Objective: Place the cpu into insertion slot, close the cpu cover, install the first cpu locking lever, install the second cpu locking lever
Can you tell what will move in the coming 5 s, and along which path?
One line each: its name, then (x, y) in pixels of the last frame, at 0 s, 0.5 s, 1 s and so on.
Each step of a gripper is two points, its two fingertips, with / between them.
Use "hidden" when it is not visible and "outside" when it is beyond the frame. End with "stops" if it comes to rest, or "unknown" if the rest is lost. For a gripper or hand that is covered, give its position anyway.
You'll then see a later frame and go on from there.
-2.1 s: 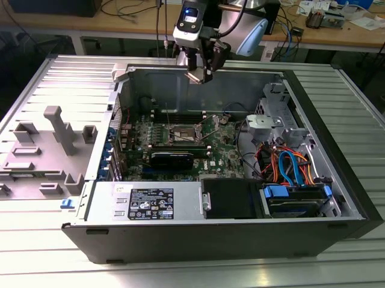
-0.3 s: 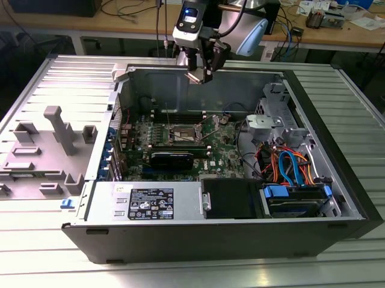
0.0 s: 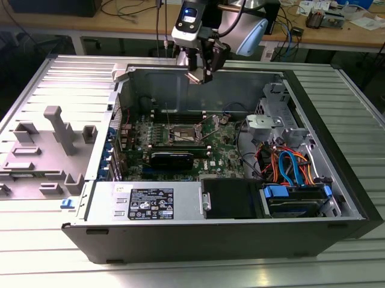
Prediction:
gripper: (206, 81)/(194, 71) (206, 81)/(194, 71) (206, 82)/(195, 72) (206, 83)/(196, 73) (205, 84)/(196, 73) (205, 85)/(197, 74) (205, 85)/(197, 74) (204, 85)/(196, 74) stops

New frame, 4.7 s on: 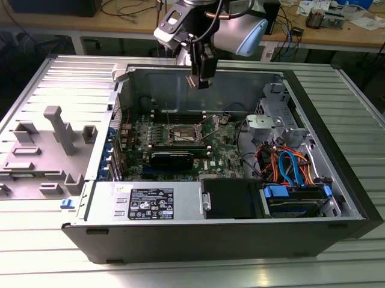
silver square CPU: (198, 80) (198, 81) (198, 82) (198, 83) (197, 84) (197, 86) (196, 87) (195, 89) (193, 92) (192, 95) (190, 98)
gripper: (203, 87)/(197, 76) (203, 88)/(197, 77) (202, 89)/(197, 78) (201, 90)/(197, 79) (201, 91)/(197, 79) (200, 93)/(197, 81) (198, 94)/(195, 82) (197, 95)/(194, 83) (195, 98)/(193, 86) (194, 101)/(192, 90) (193, 104)/(191, 92)

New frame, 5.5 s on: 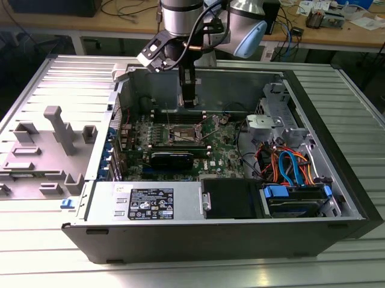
silver square CPU: (188, 100) (187, 102) (187, 105) (186, 107) (186, 109) (186, 110) (186, 111) (186, 113) (185, 115) stops
gripper: (189, 106)/(188, 94) (188, 109)/(187, 97) (188, 111)/(186, 100) (187, 114)/(186, 102) (187, 116)/(186, 104) (187, 116)/(186, 105) (187, 117)/(186, 105) (187, 119)/(186, 107) (187, 121)/(186, 109) (186, 122)/(185, 110) (186, 124)/(185, 112)

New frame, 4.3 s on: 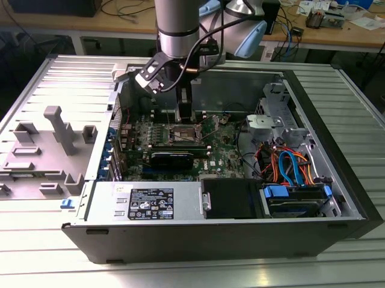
silver square CPU: (185, 116) (185, 117) (185, 118) (185, 120) (185, 121) (184, 123) (183, 124) (183, 124) (183, 125) stops
gripper: (186, 122)/(185, 110) (186, 124)/(185, 111) (186, 126)/(185, 113) (186, 126)/(185, 114) (186, 128)/(185, 116) (185, 130)/(185, 117) (185, 130)/(184, 118) (185, 131)/(184, 119) (185, 131)/(184, 119) stops

